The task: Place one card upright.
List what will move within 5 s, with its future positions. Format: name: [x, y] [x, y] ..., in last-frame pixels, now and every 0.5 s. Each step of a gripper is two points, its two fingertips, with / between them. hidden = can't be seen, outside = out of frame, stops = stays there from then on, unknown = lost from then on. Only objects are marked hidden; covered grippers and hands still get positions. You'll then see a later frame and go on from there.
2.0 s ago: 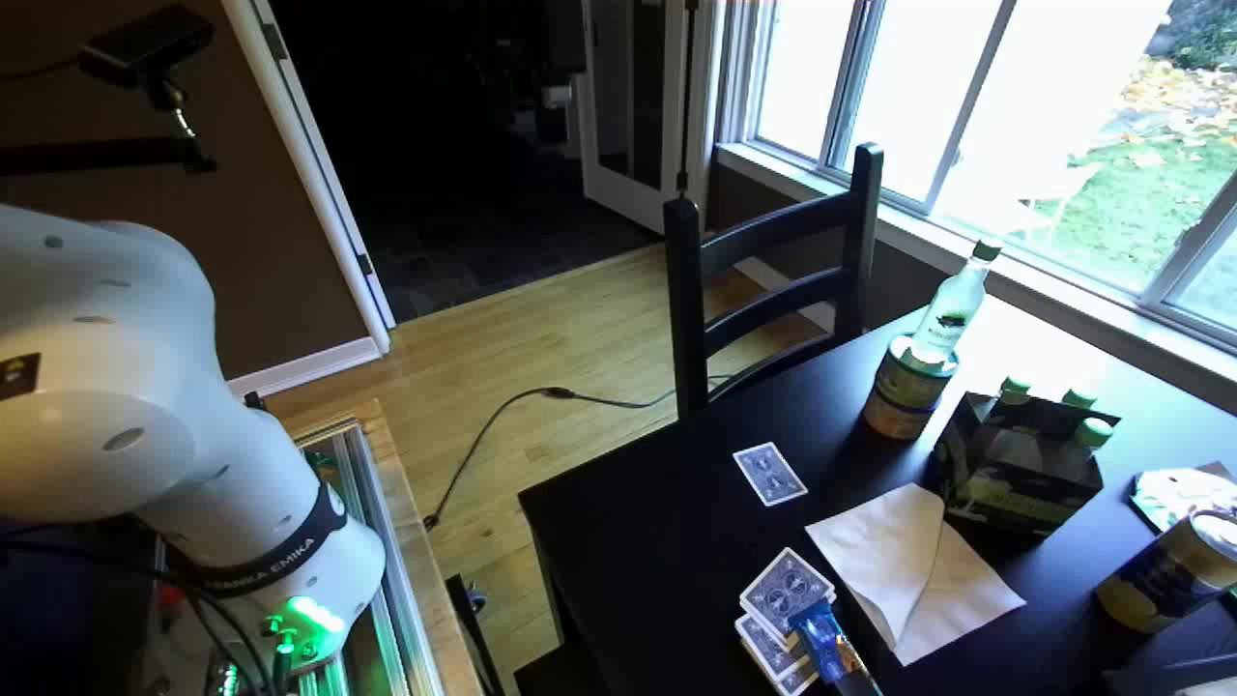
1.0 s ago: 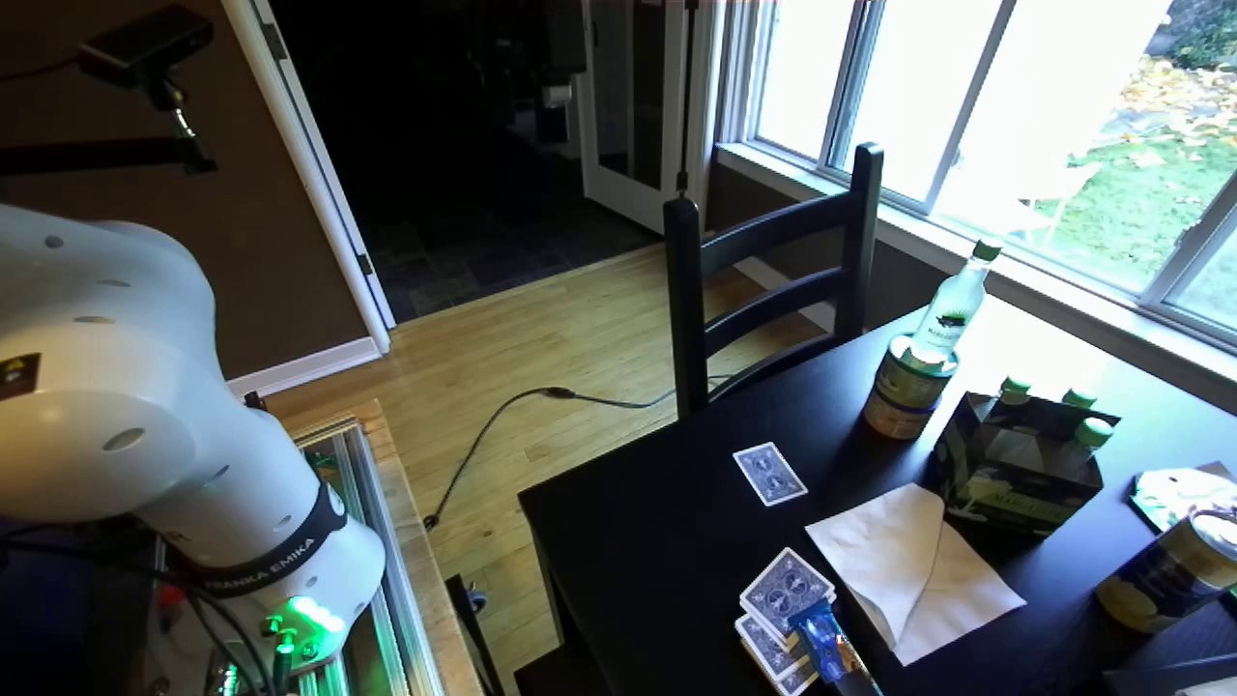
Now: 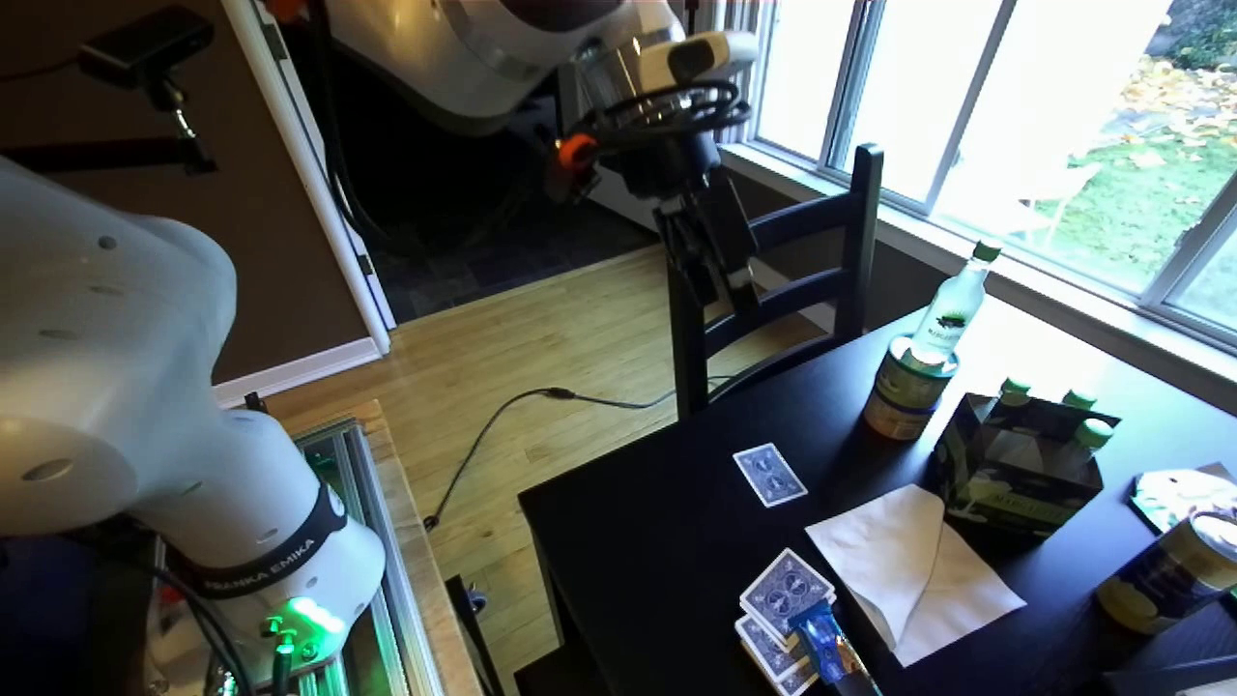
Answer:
gripper: [751, 310]/[715, 303] [781, 404]/[741, 402] [795, 474]/[754, 467] [800, 482]/[759, 475] [797, 528]/[756, 517] [806, 550]/[778, 543] [805, 559]/[776, 551] [808, 556]/[784, 549] stops

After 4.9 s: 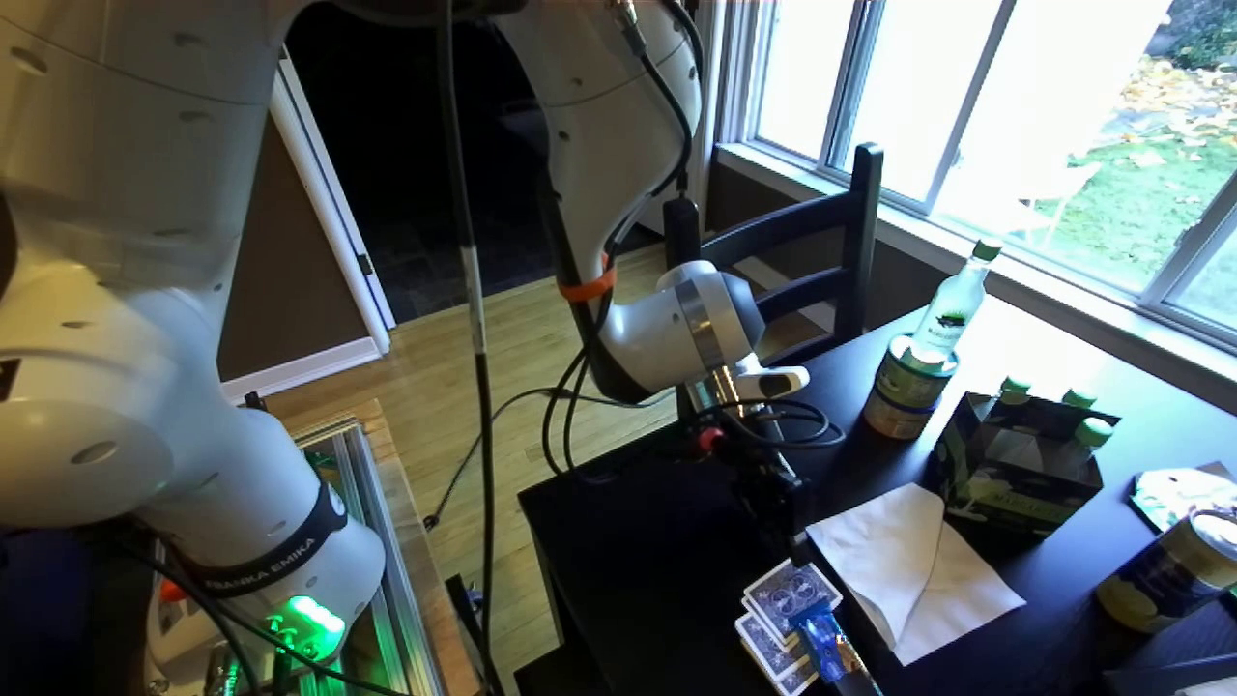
blue-backed spades playing card: [794, 599] [794, 599] [794, 599] [793, 598] [791, 594] [791, 594] [793, 592] [797, 591] [800, 588] [798, 586] [790, 560]
gripper: [803, 559]/[790, 556] [801, 558]/[794, 556] [802, 555]/[799, 555] [799, 552]/[799, 552] [798, 547]/[794, 546] [799, 547]/[792, 545] [797, 544]/[796, 544] [800, 543]/[798, 542] [803, 541]/[800, 541] [802, 540]/[801, 540] [799, 508]/[798, 508]

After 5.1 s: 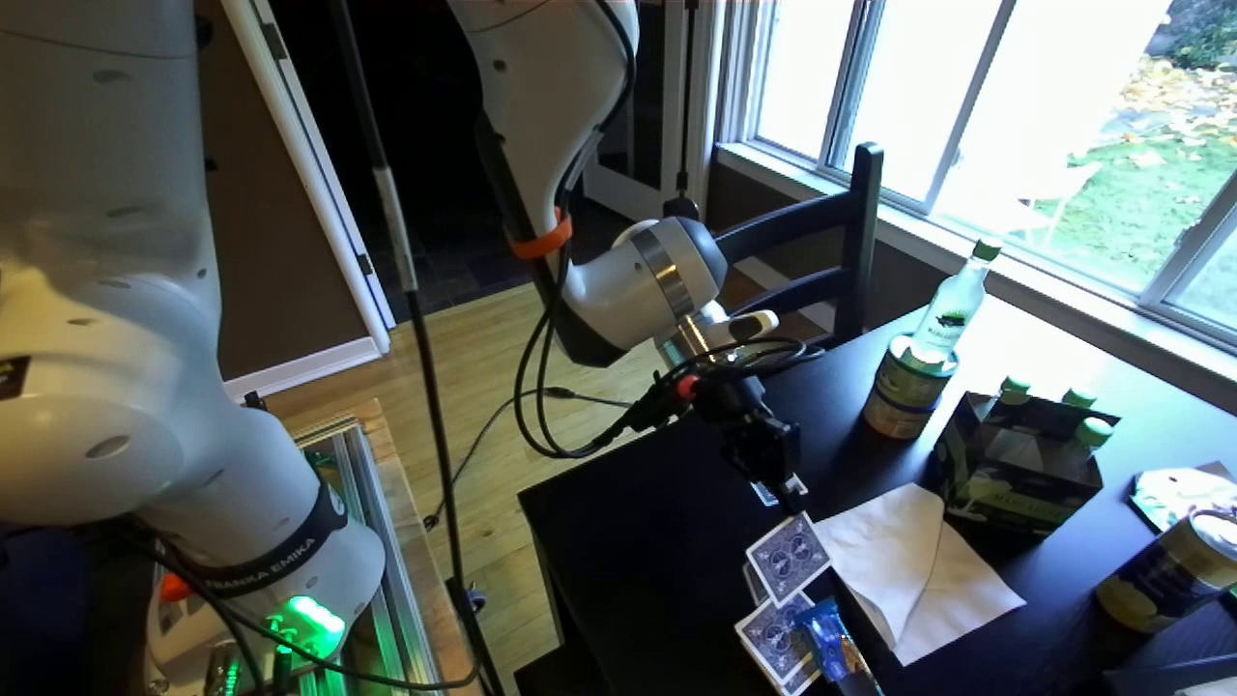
blue-backed spades playing card: [789, 557] [781, 557] [746, 539] [719, 510] [684, 501] [672, 455] [672, 455] [667, 460] hidden hidden [669, 483]
blue-backed playing card: [783, 578] [761, 549] stops
gripper: [798, 507]/[798, 507] [793, 506]/[793, 506] [768, 492]/[767, 492] [751, 472]/[750, 472] [721, 473]/[720, 472] [712, 428]/[712, 428] [706, 443]/[706, 443] [694, 430]/[693, 429] [679, 420]/[679, 419] [695, 441]/[695, 441] [704, 466]/[702, 462]

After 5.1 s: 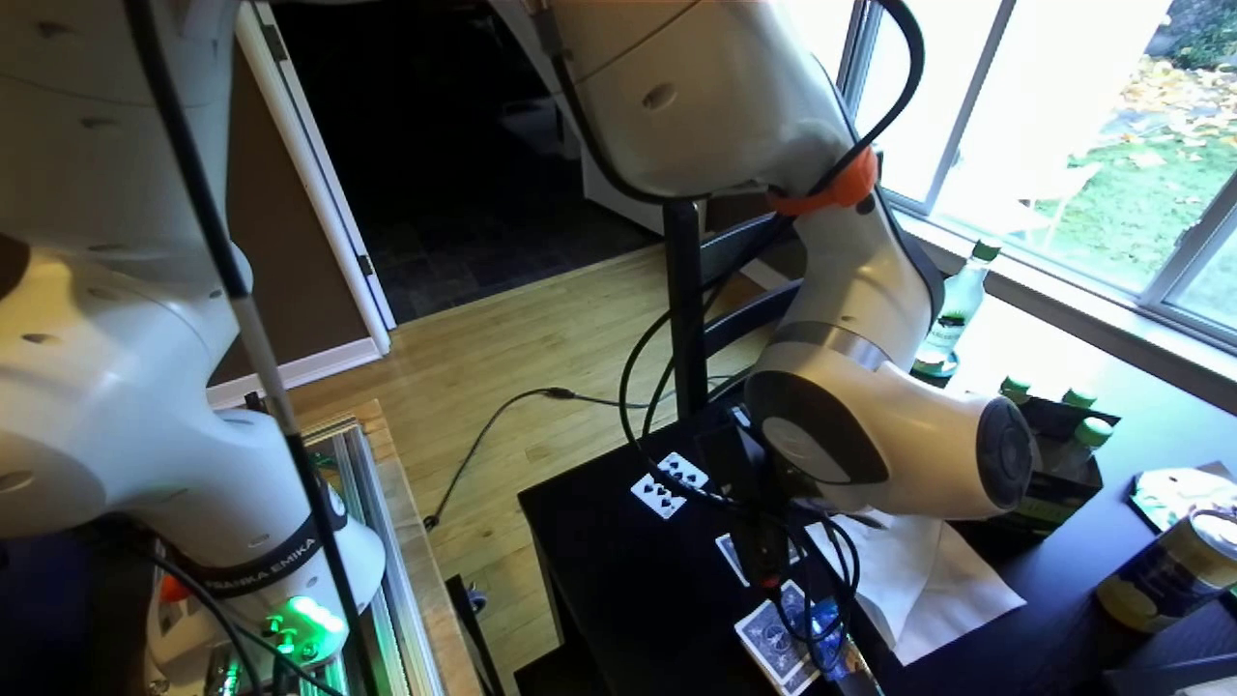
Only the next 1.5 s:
gripper: [710, 475]/[705, 461] [757, 508]/[729, 458] [769, 465]/[724, 407] [754, 453]/[715, 397]

